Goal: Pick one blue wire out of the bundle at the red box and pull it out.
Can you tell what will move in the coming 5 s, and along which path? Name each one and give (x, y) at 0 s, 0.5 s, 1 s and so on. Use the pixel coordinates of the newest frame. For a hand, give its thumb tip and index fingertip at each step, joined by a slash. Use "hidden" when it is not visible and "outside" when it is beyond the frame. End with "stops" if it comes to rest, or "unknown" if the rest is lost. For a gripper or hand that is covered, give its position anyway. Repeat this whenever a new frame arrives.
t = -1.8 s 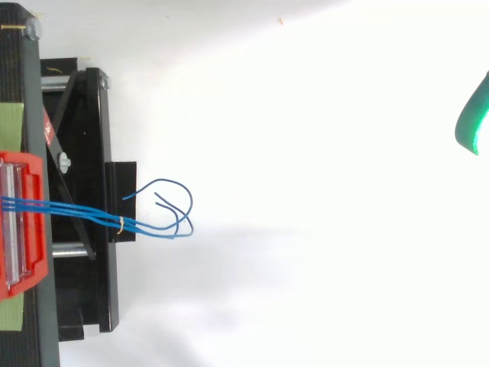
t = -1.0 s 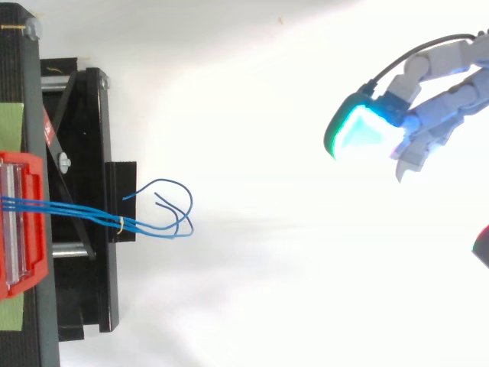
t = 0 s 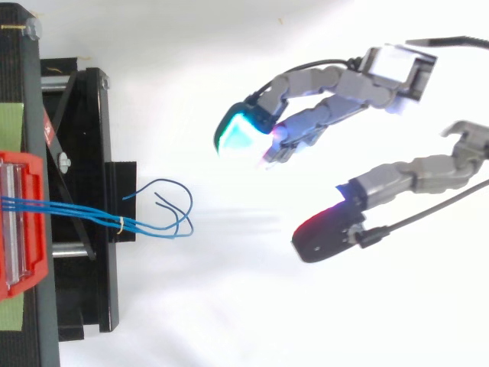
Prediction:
five-fingered robot hand: (291, 229)/(231, 168) (249, 245)/(197, 185) (221, 241)/(175, 183) (201, 247)/(157, 187) (191, 258)/(147, 195) (174, 260)/(134, 199) (155, 269)/(116, 208) (147, 268)/(111, 210) (140, 268)/(105, 211) (135, 265)/(106, 218) (130, 262)/(108, 226)

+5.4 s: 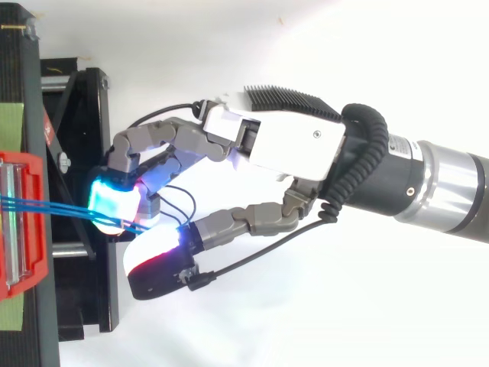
blue wire: (114, 217) (115, 221) (117, 223) (118, 229) (121, 232) (127, 238) (128, 241) (130, 254) (133, 262) stops
bundle of blue wires: (107, 221) (108, 223) (109, 225) (111, 232) (116, 236) (117, 241) (118, 243) (119, 257) (120, 267) stops
five-fingered robot hand: (127, 259)/(109, 232) (123, 244)/(116, 238) (121, 241)/(118, 239) (110, 249)/(107, 246) (123, 253)/(121, 251) (140, 265)/(137, 262) (139, 270)/(137, 266) (119, 279)/(121, 276) (113, 292)/(116, 283) (118, 307)/(118, 286) (122, 305)/(119, 283)

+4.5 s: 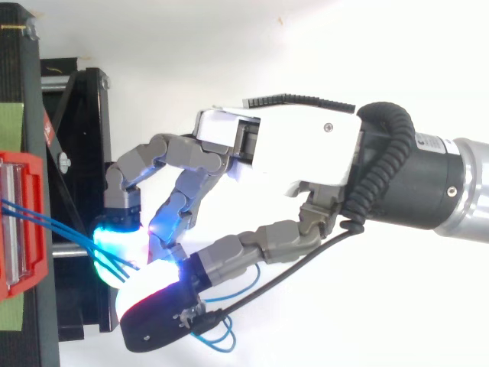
blue wire: (134, 265) (133, 261) (132, 258) (137, 254) (141, 249) (142, 248) (142, 247) (143, 244) (144, 242) (145, 238) (146, 237)
bundle of blue wires: (120, 271) (119, 269) (119, 266) (120, 264) (121, 261) (120, 259) (117, 257) (116, 250) (115, 242) stops
five-fingered robot hand: (118, 307)/(118, 286) (122, 305)/(119, 283) (126, 304)/(119, 280) (121, 302)/(121, 278) (117, 296)/(123, 276) (123, 295)/(122, 274) (127, 300)/(121, 274) (123, 292)/(123, 272) (118, 284)/(125, 270) (115, 285)/(121, 266) (107, 269)/(122, 264)

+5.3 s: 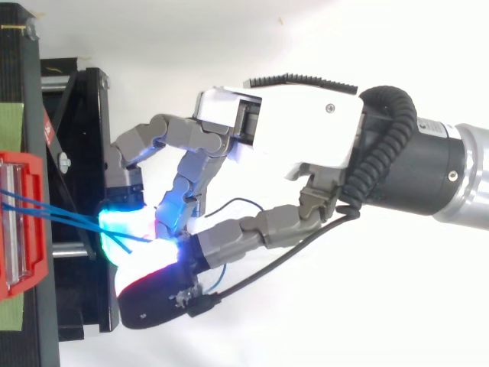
bundle of blue wires: (115, 239) (115, 242) (115, 238) (115, 238) (115, 240) (113, 241) (109, 242) (109, 244) (106, 246) (102, 247) (98, 248)
five-fingered robot hand: (118, 281)/(125, 267) (106, 275)/(121, 264) (110, 275)/(127, 263) (109, 277)/(127, 264) (105, 278)/(126, 265) (106, 283)/(122, 267) (112, 291)/(115, 270) (96, 275)/(113, 265) (95, 276)/(114, 265) (98, 283)/(115, 267) (101, 289)/(115, 268)

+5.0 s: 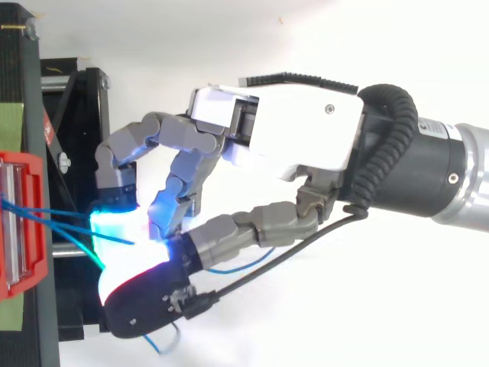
blue wire: (149, 245) (148, 245) (148, 245) (147, 246) (148, 246) (154, 248) (182, 234) (199, 224) stops
bundle of blue wires: (98, 248) (97, 232) (95, 217) (95, 210) stops
five-fingered robot hand: (101, 289)/(115, 268) (97, 275)/(116, 267) (93, 262)/(116, 266) (92, 260)/(117, 266) (95, 260)/(121, 267) (111, 268)/(138, 268) (162, 256)/(189, 256) (193, 247)/(218, 247) stops

